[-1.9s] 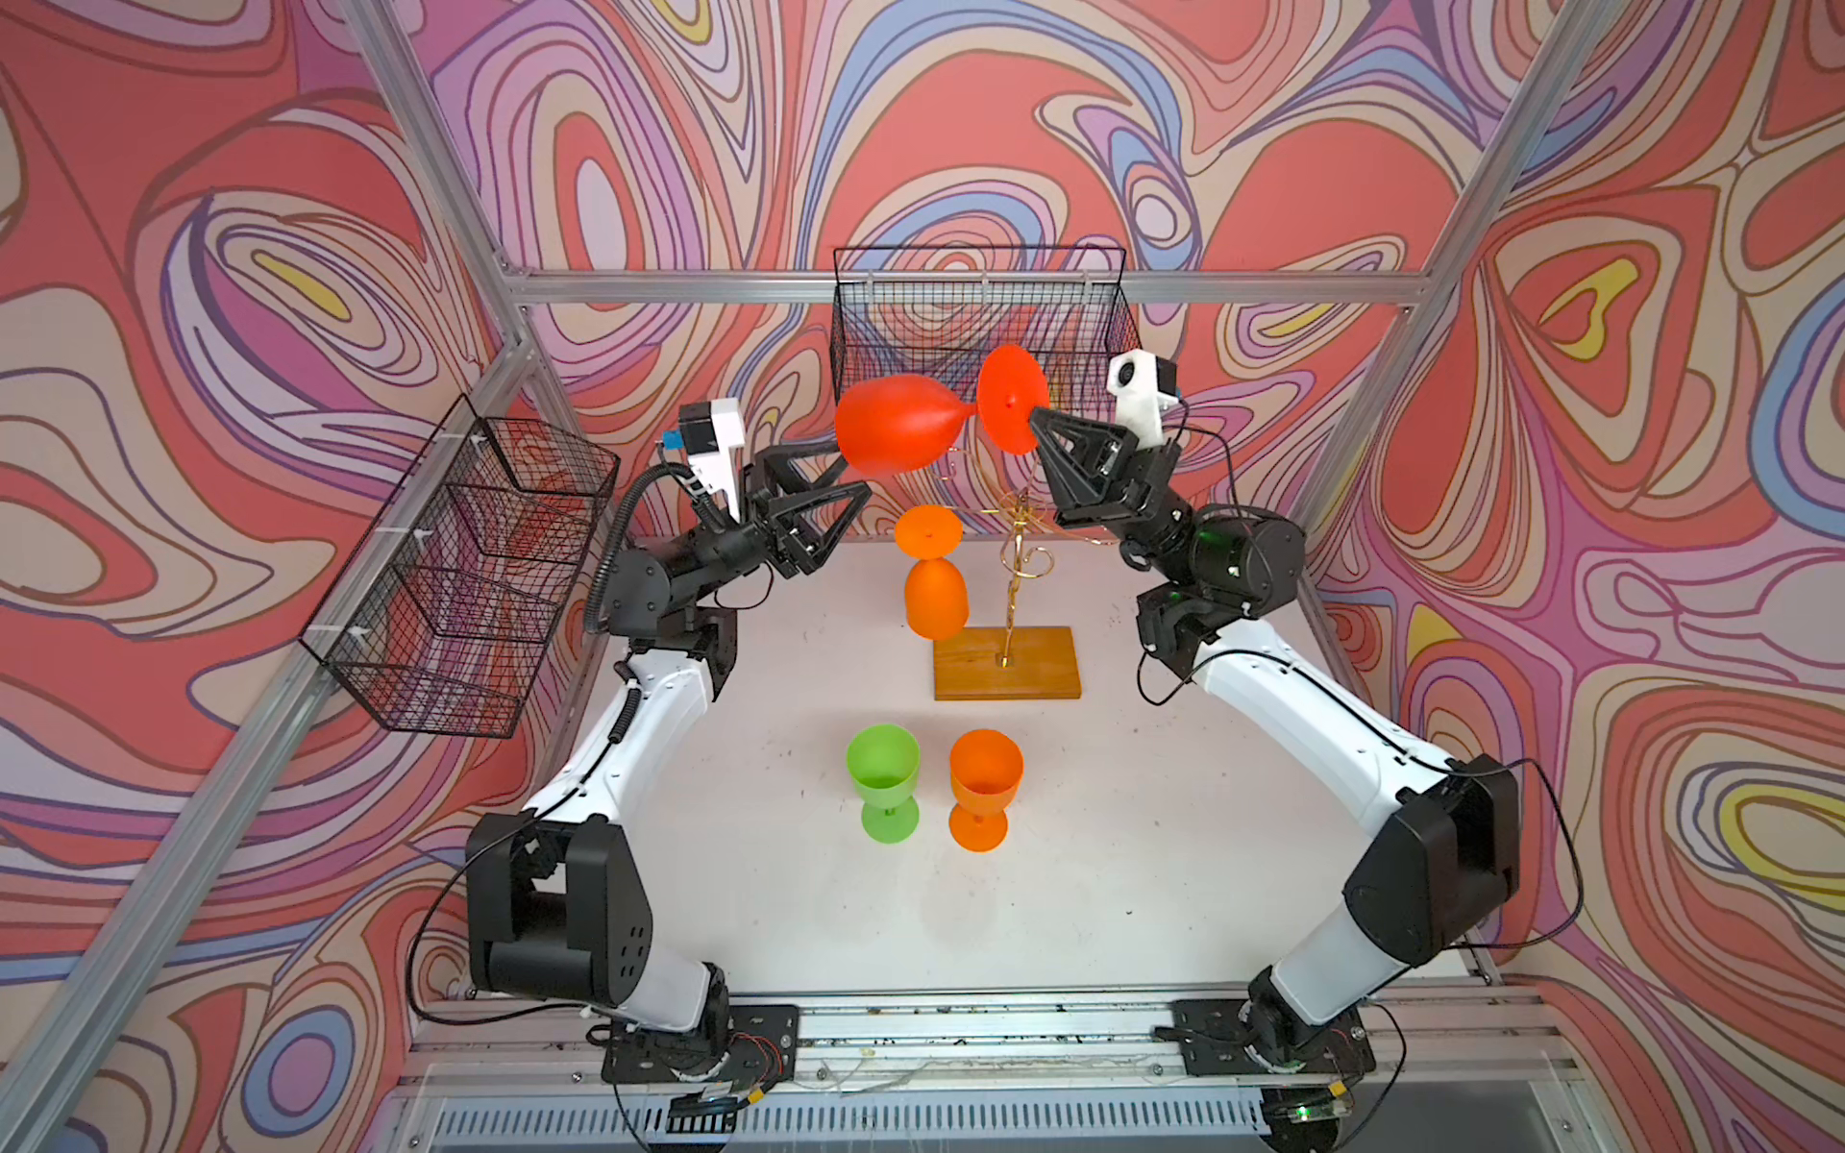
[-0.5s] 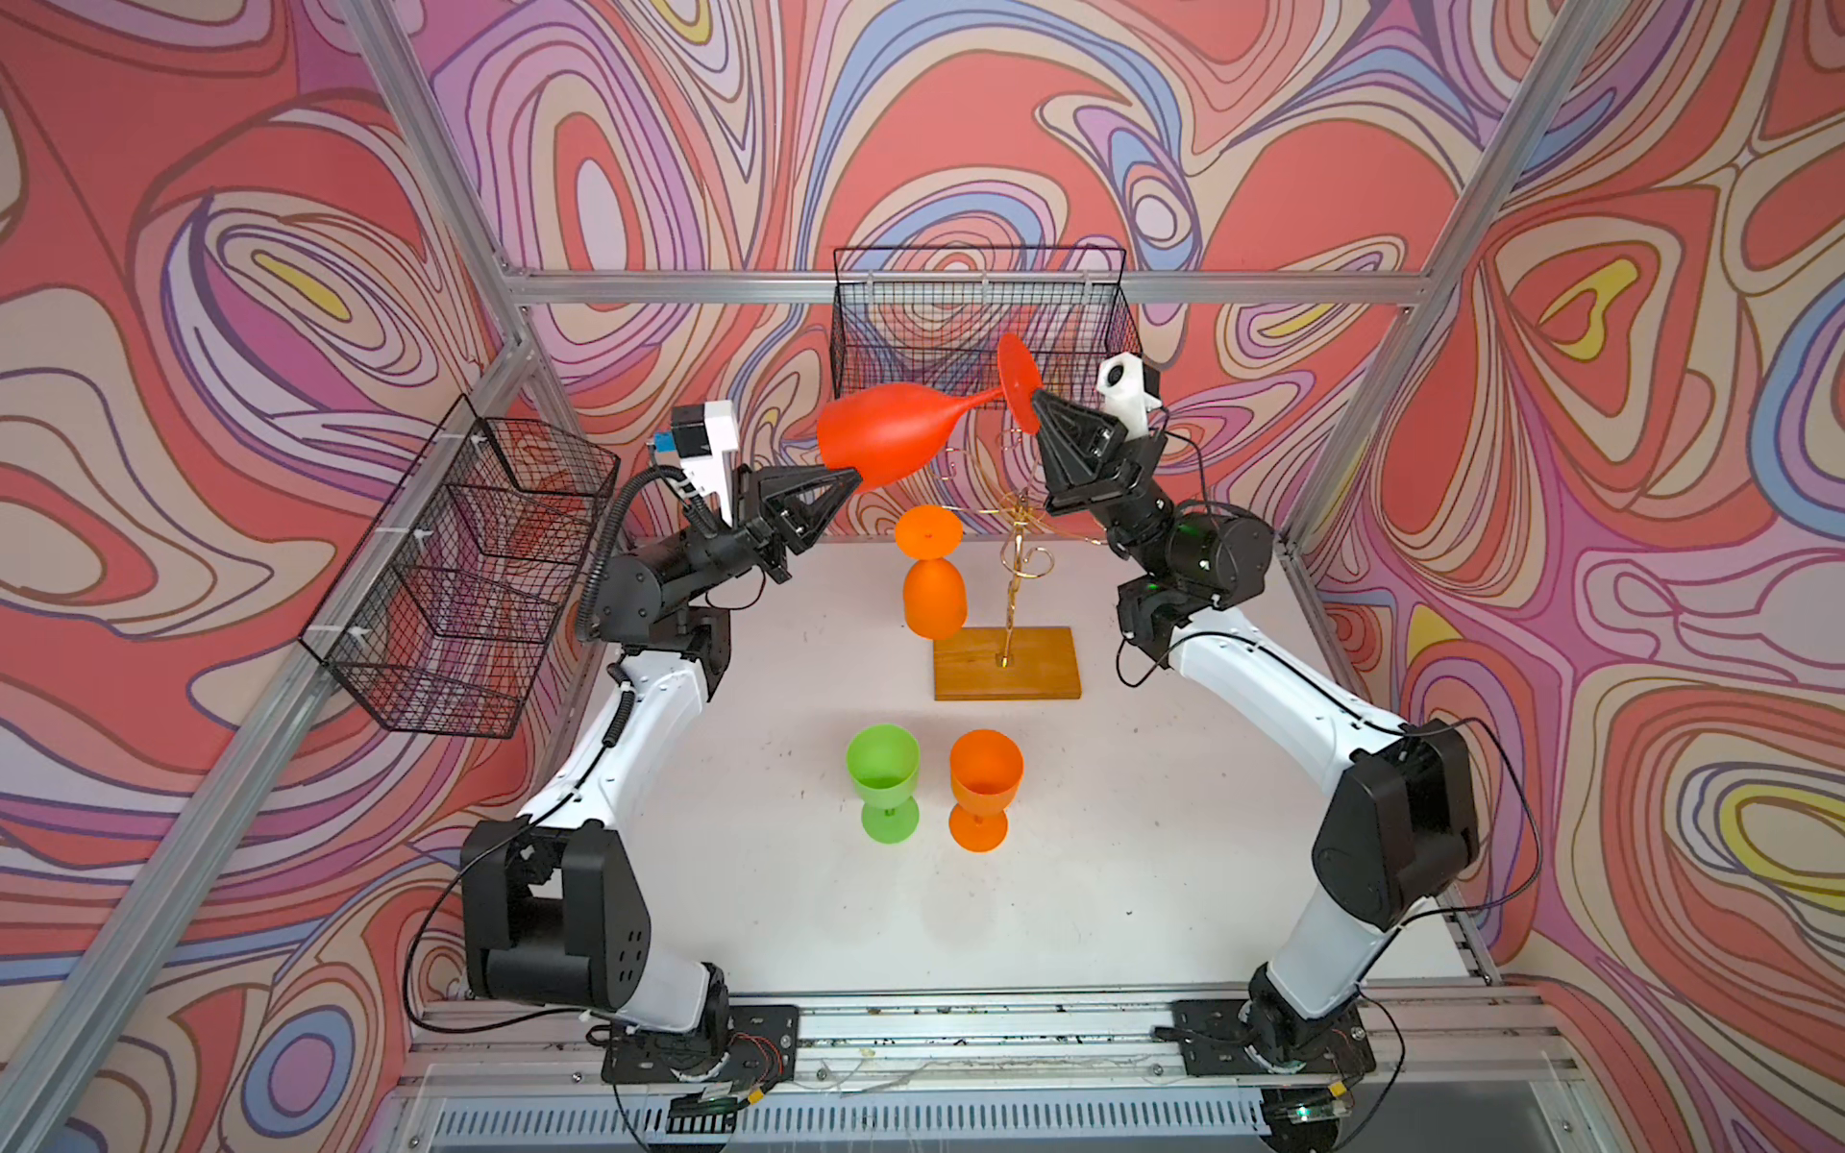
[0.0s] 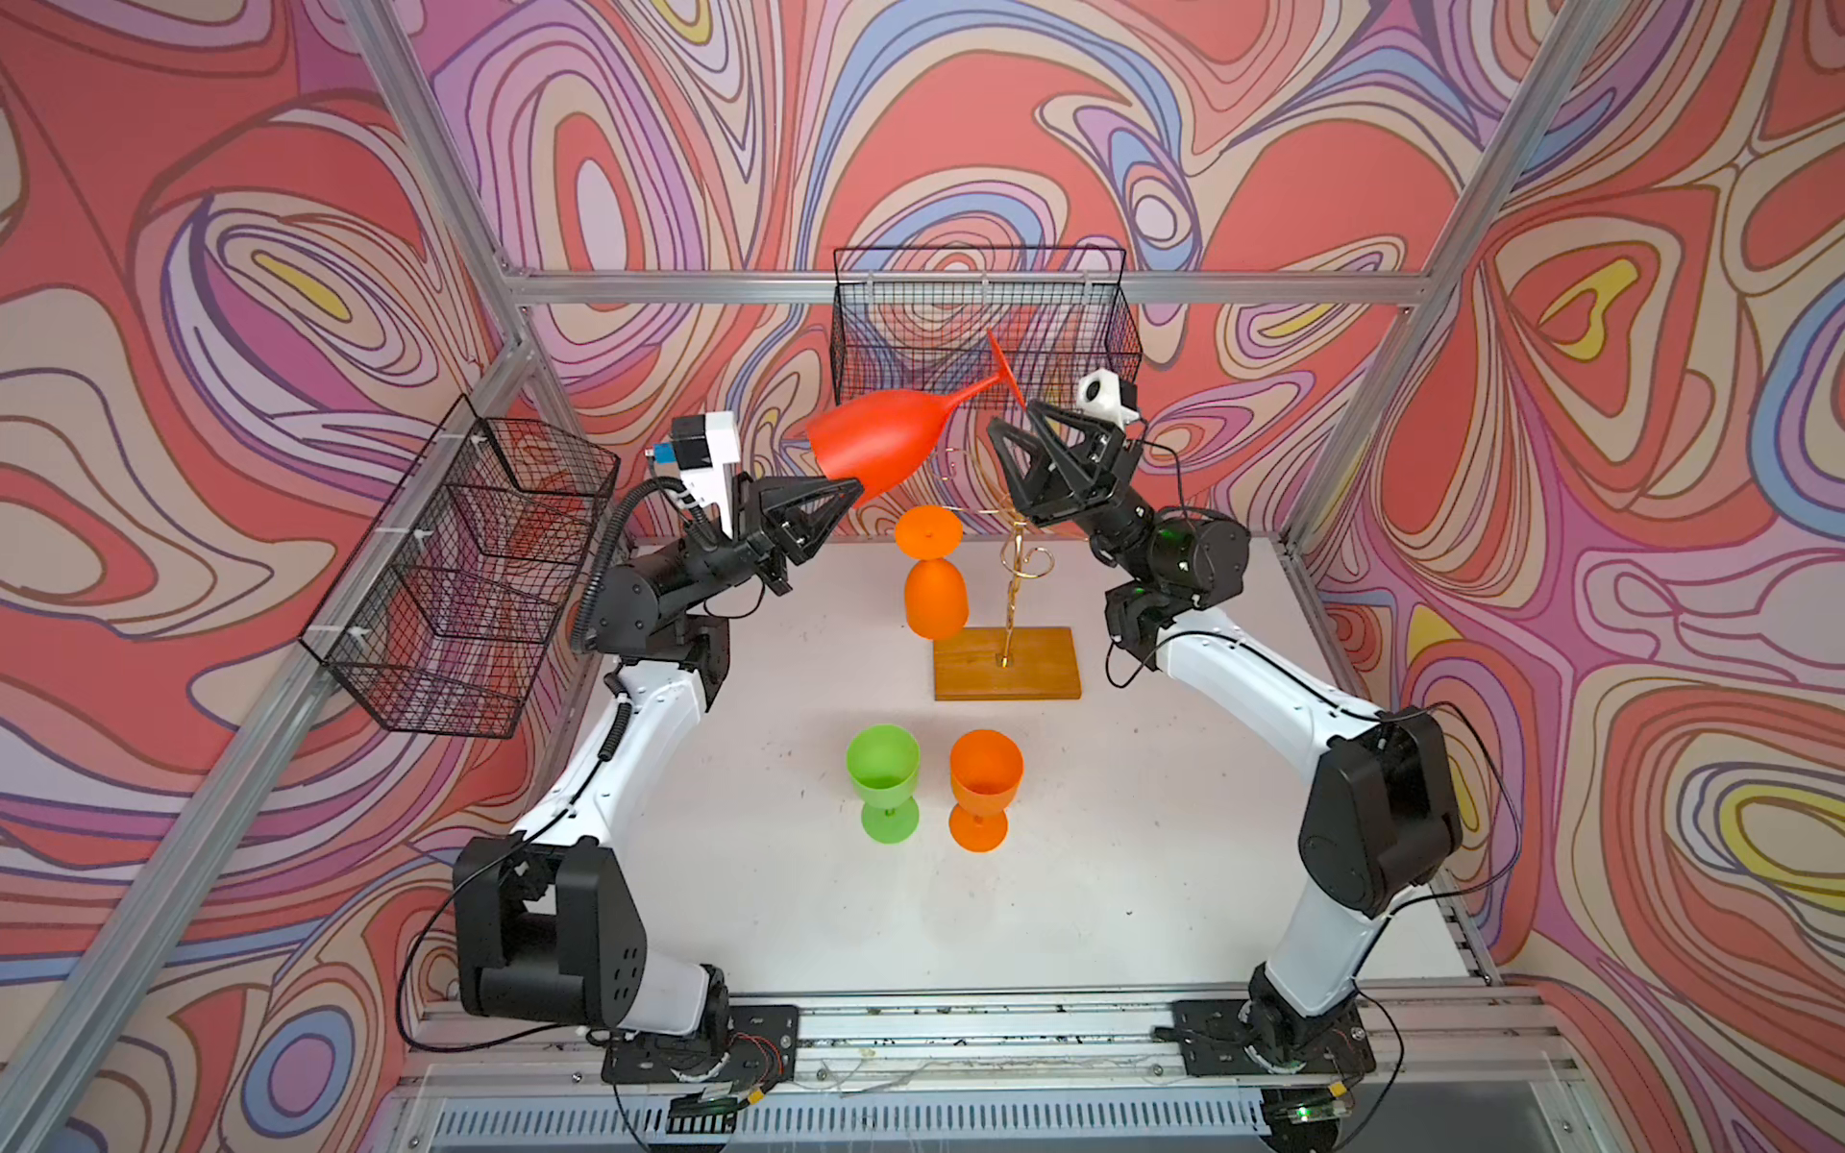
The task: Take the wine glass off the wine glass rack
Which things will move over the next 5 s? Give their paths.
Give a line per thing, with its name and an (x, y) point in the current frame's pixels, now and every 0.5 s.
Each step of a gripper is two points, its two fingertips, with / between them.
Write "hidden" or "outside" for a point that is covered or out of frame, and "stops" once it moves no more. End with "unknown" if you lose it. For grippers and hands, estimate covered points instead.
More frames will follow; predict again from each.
red wine glass: (902, 427) (902, 427) (922, 412) (1006, 507) (1096, 643) (1123, 717) (1127, 758) hidden (1084, 778) stops
robot's left gripper: (858, 483)/(858, 485) (856, 486)/(857, 488) (868, 482)/(869, 484) (965, 550)/(965, 552) (1051, 664)/(1052, 666) (1094, 718)/(1094, 720) (1108, 766)/(1108, 768) (1103, 774)/(1103, 776) (1090, 793)/(1090, 795) (1081, 800)/(1081, 804) (1079, 761)/(1079, 827)
robot's right gripper: (1031, 405)/(995, 423) (1068, 416)/(1034, 434) (1164, 443)/(1176, 450) (1229, 485)/(1264, 507) (1303, 502)/(1346, 529) (1324, 519)/(1367, 547) (1334, 518)/(1376, 547) stops

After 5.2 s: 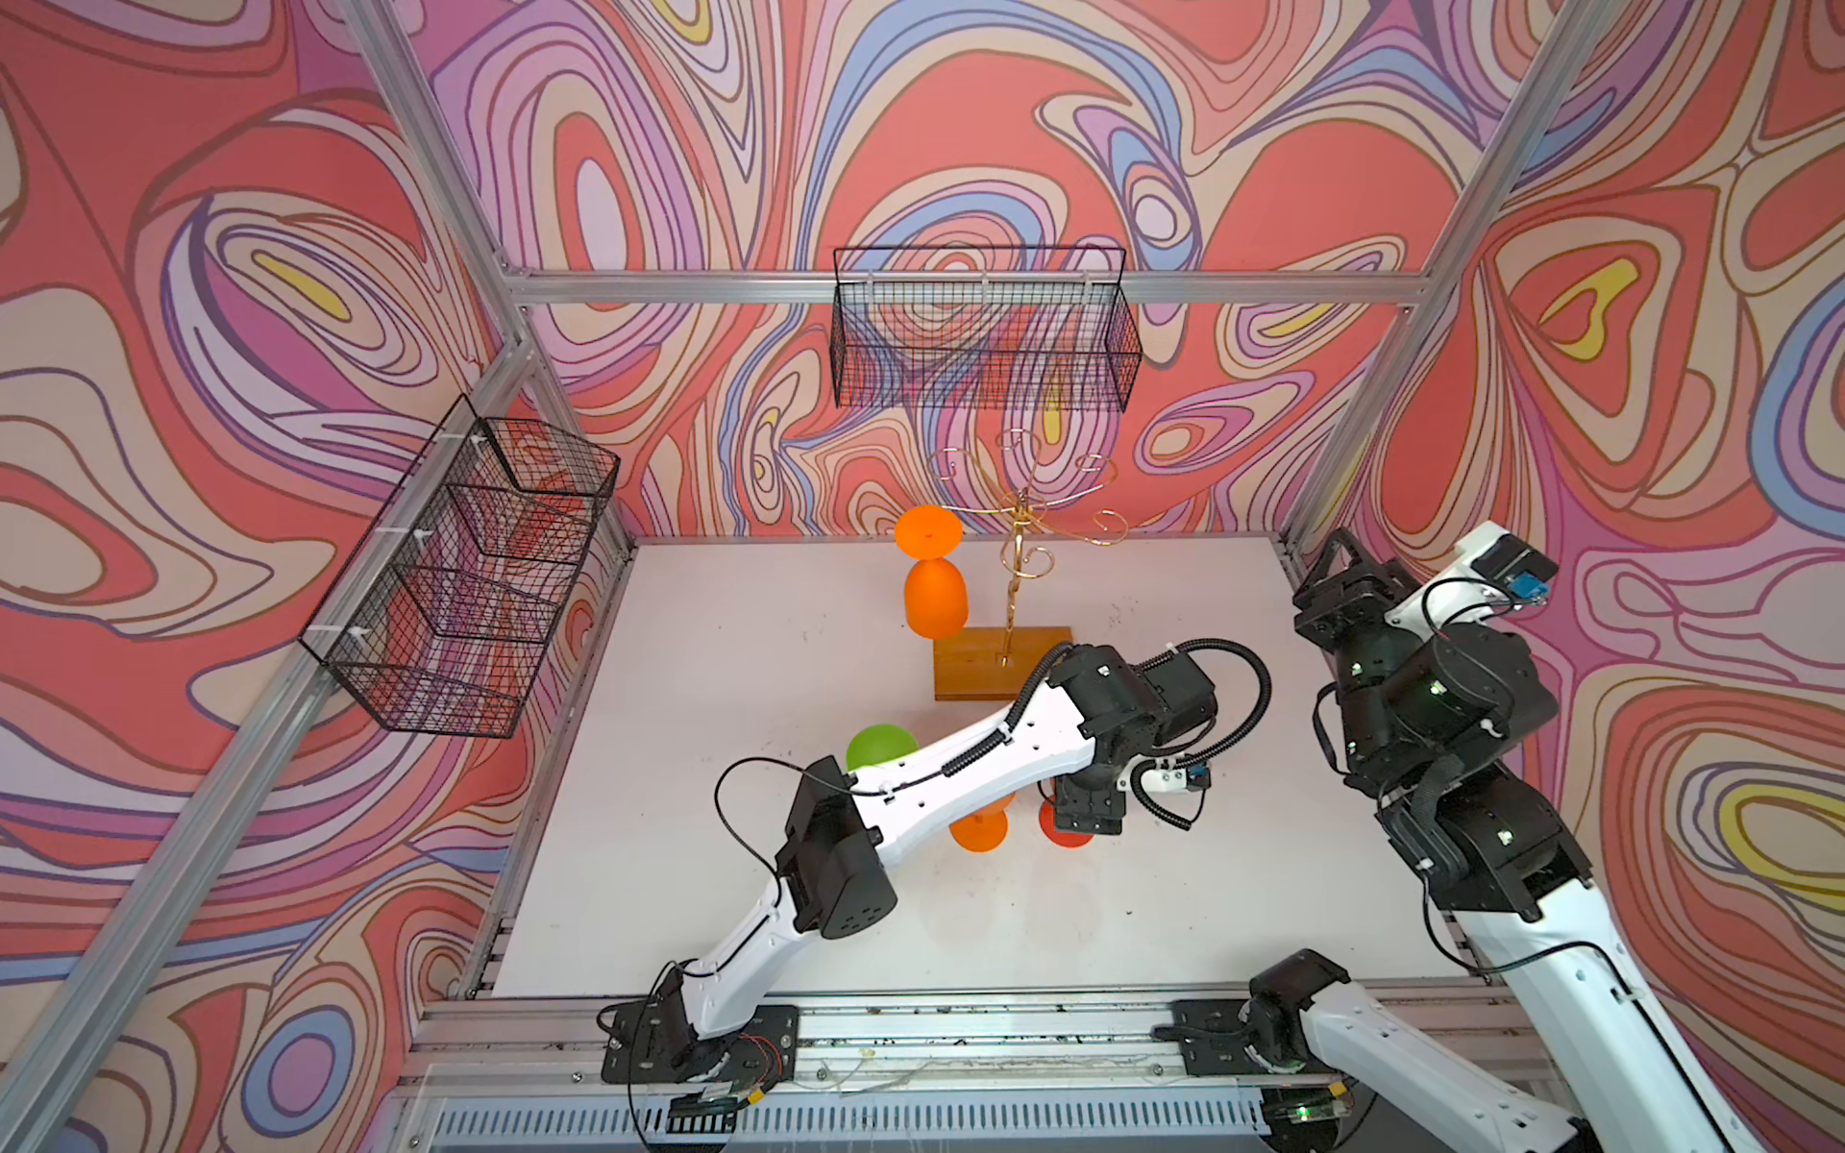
robot's left gripper: (1080, 751)/(1080, 823) (1079, 697)/(1084, 780) (966, 602)/(1004, 688) (796, 548)/(879, 592) (750, 552)/(832, 576) (760, 552)/(840, 577) (755, 552)/(836, 576) (762, 557)/(841, 584) stops
robot's right gripper: (1336, 532)/(1380, 561) (1325, 531)/(1369, 561) (1240, 517)/(1277, 538) (1045, 508)/(1063, 524) (1030, 507)/(1045, 523) (990, 474)/(1005, 490) (926, 553)/(946, 570) (942, 561)/(958, 581) (933, 554)/(946, 572) (920, 555)/(931, 569) (922, 548)/(931, 560)

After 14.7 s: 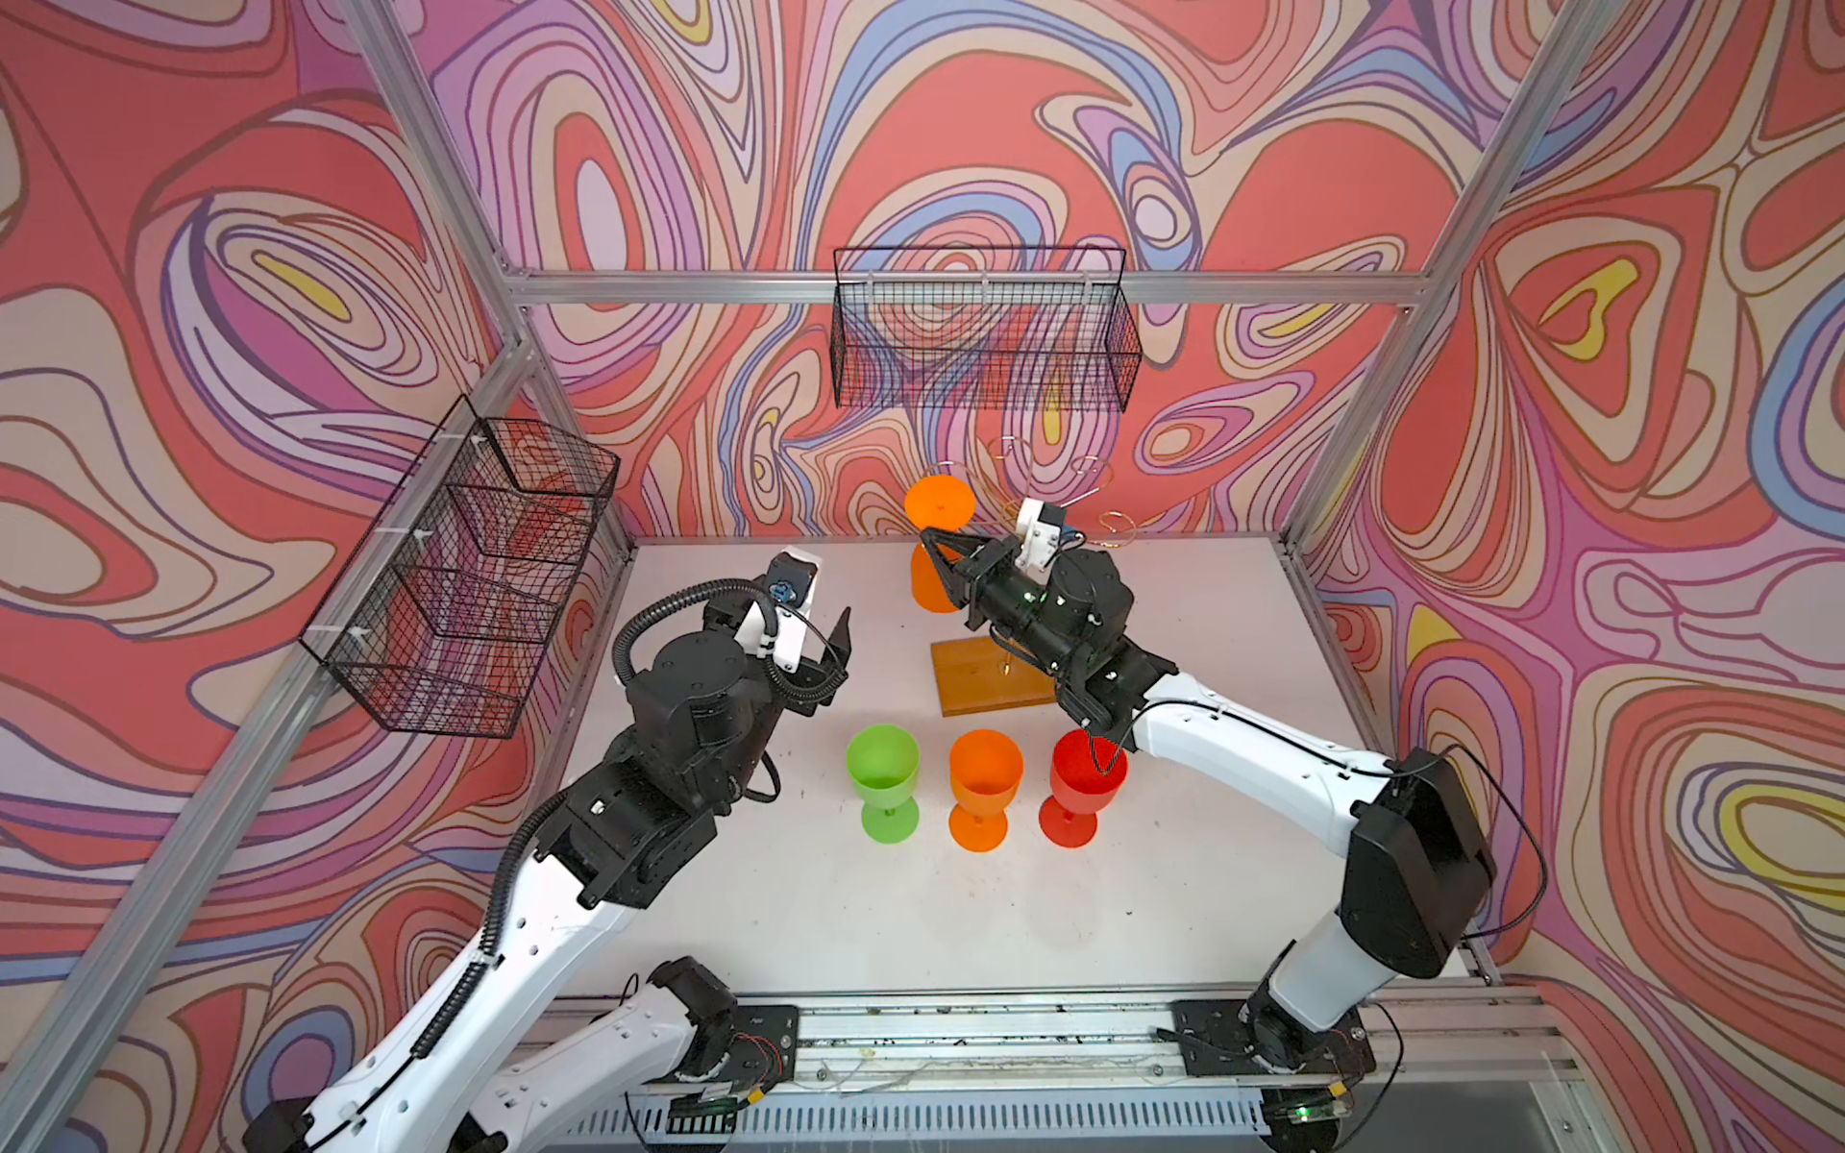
orange wine glass: (940, 545) (942, 547) (950, 548) (959, 552) (965, 558) (970, 562) (977, 571) stops
robot's right gripper: (926, 531)/(926, 531) (927, 526)/(927, 526) (935, 530)/(935, 530) (941, 536)/(941, 536) (948, 543)/(948, 543) (955, 546)/(955, 546) (960, 555)/(960, 555) (967, 557)/(967, 557) (963, 557)/(963, 557) (965, 547)/(965, 547) (968, 542)/(968, 542)

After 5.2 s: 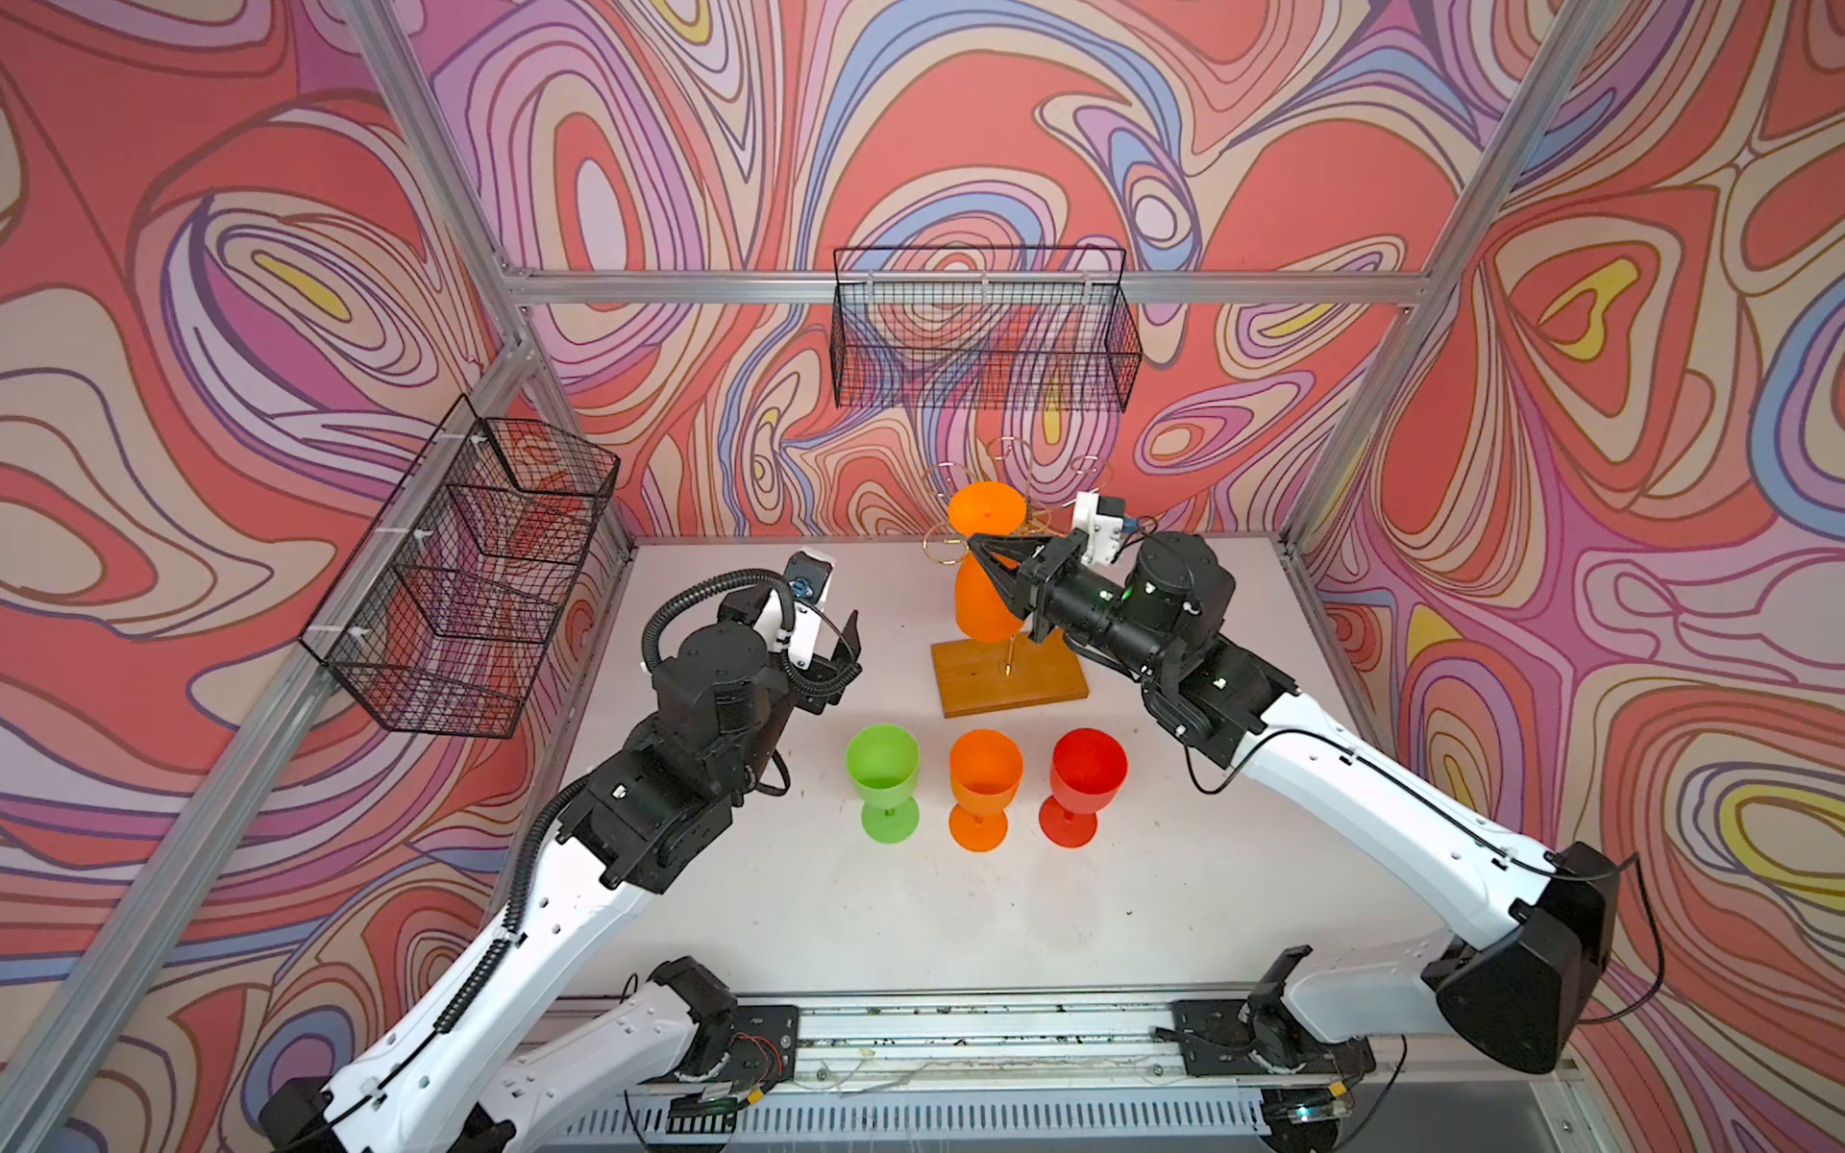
orange wine glass: (989, 565) (987, 565) (985, 565) (983, 565) (966, 555) (949, 546) (946, 526) (950, 498) (957, 484) (962, 458) (954, 450)
robot's left gripper: (775, 582)/(849, 613) (783, 583)/(855, 615) (785, 584)/(856, 615) (787, 584)/(858, 616) (789, 585)/(860, 617) (798, 587)/(868, 618) (790, 603)/(854, 619) (848, 580)/(876, 593) (882, 552)/(891, 571) (887, 547)/(894, 563) (889, 528)/(896, 544)
robot's right gripper: (972, 539)/(972, 539) (971, 532)/(971, 532) (969, 533)/(969, 533) (970, 540)/(970, 540) (964, 550)/(964, 550) (945, 523)/(945, 523) (955, 494)/(955, 494) (955, 483)/(955, 483) (962, 473)/(962, 473) (974, 445)/(974, 445) (969, 438)/(969, 438)

